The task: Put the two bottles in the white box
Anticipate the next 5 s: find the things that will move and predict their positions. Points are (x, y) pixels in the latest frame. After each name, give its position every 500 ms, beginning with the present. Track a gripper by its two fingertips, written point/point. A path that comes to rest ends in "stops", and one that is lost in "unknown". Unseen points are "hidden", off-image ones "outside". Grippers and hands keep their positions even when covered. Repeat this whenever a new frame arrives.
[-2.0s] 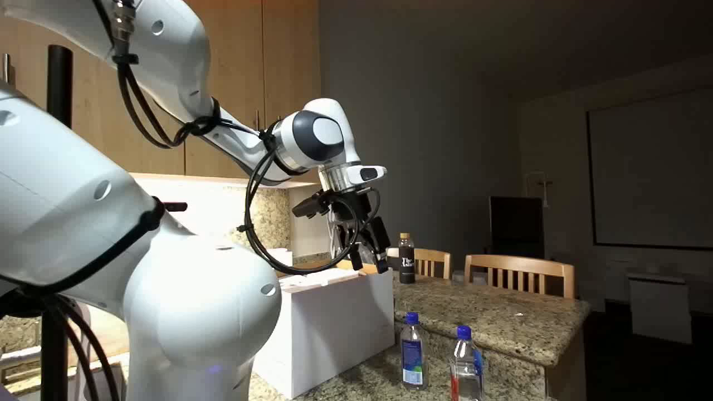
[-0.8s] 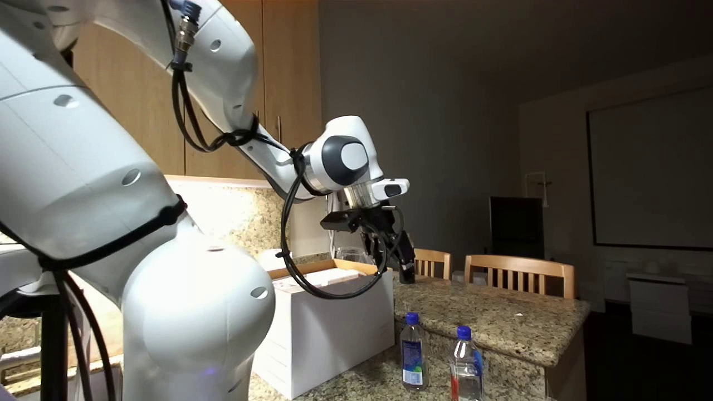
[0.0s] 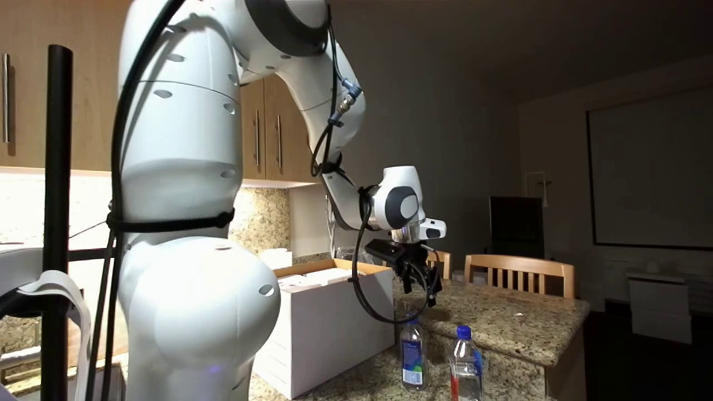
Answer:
gripper: (431, 305)/(410, 293) (426, 323)/(405, 311) (427, 324)/(414, 320) (424, 323)/(413, 321) (426, 326)/(411, 323) (419, 324)/(417, 323) (422, 325)/(413, 323) (429, 309)/(408, 305) (421, 306)/(398, 302) (411, 317)/(391, 312) (411, 323)/(390, 318)

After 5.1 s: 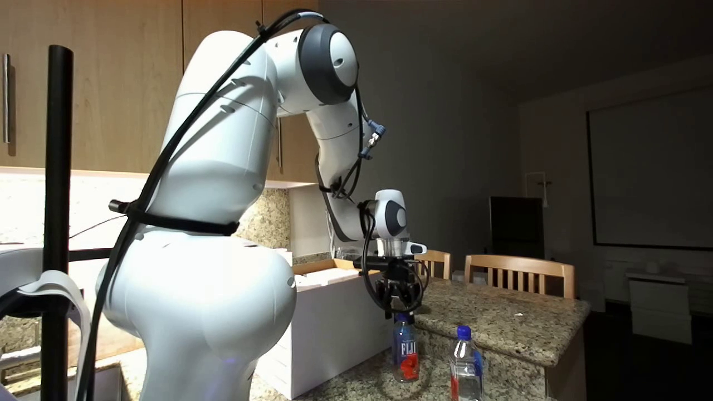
Fiji water bottle with blue cap: (405, 346) (405, 346) (405, 346) (407, 347) (408, 340) (404, 318) (390, 285) (376, 252) (367, 240) (365, 256) (365, 269)
gripper: (411, 324)/(390, 319) (413, 319)/(393, 315) (412, 320)/(395, 316) (409, 321)/(400, 319) (409, 318)/(401, 316) (408, 278)/(400, 277) (390, 228)/(382, 230) (370, 202)/(363, 204) (365, 214)/(358, 215) (365, 232)/(358, 233) (368, 250)/(361, 250)

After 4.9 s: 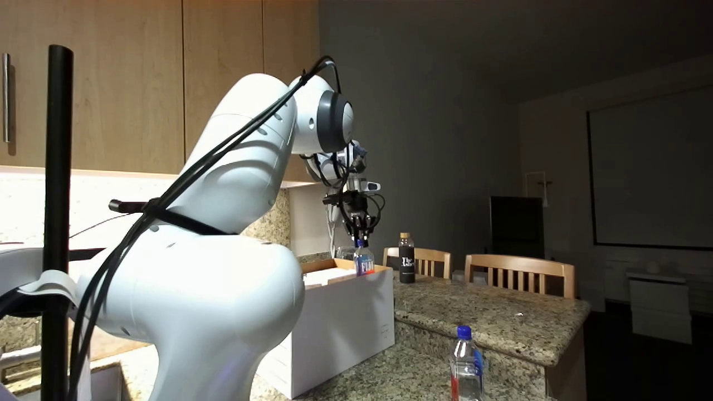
gripper: (366, 247)/(359, 247) (371, 250)/(363, 251) (381, 246)/(365, 248) (402, 213)/(384, 216) (452, 207)/(434, 210) (479, 263)/(460, 259) (465, 320)/(445, 312) (462, 341)/(442, 330) (465, 347)/(450, 337) (467, 349)/(455, 342) (474, 346)/(457, 335)

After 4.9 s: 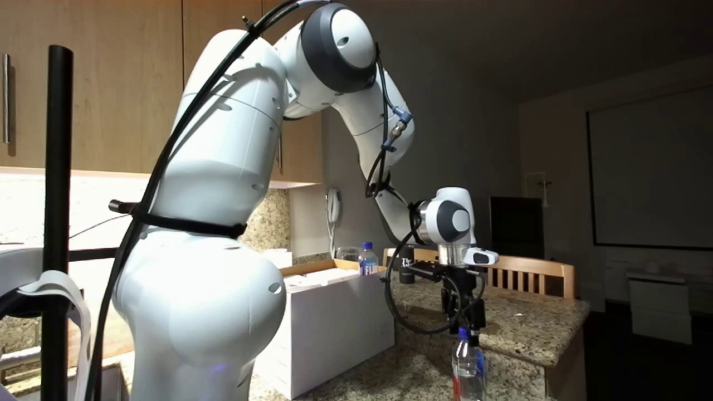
Fiji water bottle with blue cap: (469, 370) (468, 367) (468, 362) (463, 323) (430, 257) (395, 217) (366, 232) (354, 250) (346, 260) (343, 271) (343, 273)
gripper: (474, 346)/(456, 334) (473, 340)/(464, 334) (473, 338)/(465, 334) (467, 295)/(460, 292) (434, 217)/(427, 216) (396, 188)/(389, 188) (366, 210)/(359, 211) (358, 227)/(351, 227) (351, 237)/(343, 237) (348, 249)/(340, 249) (355, 244)/(338, 244)

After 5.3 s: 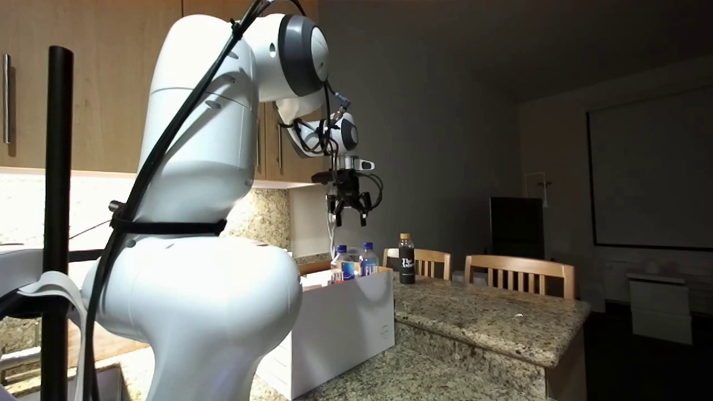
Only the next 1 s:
gripper: (363, 225)/(341, 226) (382, 204)/(359, 207) (405, 210)/(382, 211)

